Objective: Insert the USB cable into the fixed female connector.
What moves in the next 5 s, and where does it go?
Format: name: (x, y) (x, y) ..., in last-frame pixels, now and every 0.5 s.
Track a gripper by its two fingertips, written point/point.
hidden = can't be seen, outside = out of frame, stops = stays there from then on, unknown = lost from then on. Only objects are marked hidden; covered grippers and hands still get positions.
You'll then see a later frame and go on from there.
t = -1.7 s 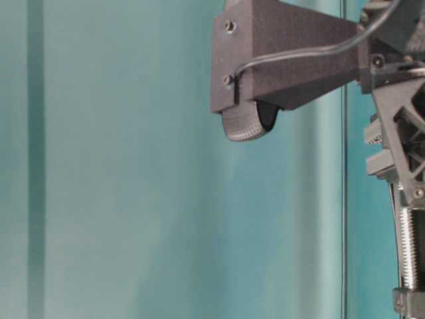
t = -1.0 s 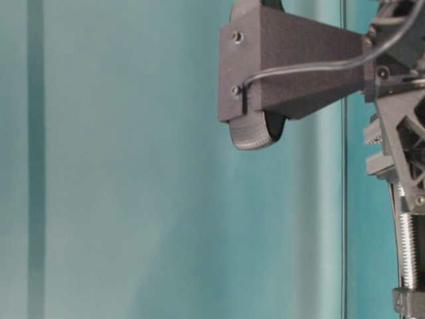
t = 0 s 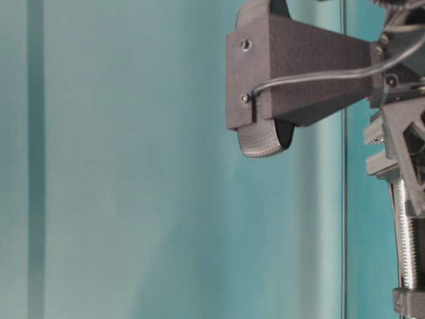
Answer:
right gripper: (421, 132)/(421, 119) (421, 132)/(421, 119) (421, 132)/(421, 119) (420, 132)/(420, 119) (418, 134)/(418, 116) (416, 140)/(416, 107) (406, 123)/(407, 81) (372, 66)/(378, 33) (355, 25)/(365, 20) outside outside

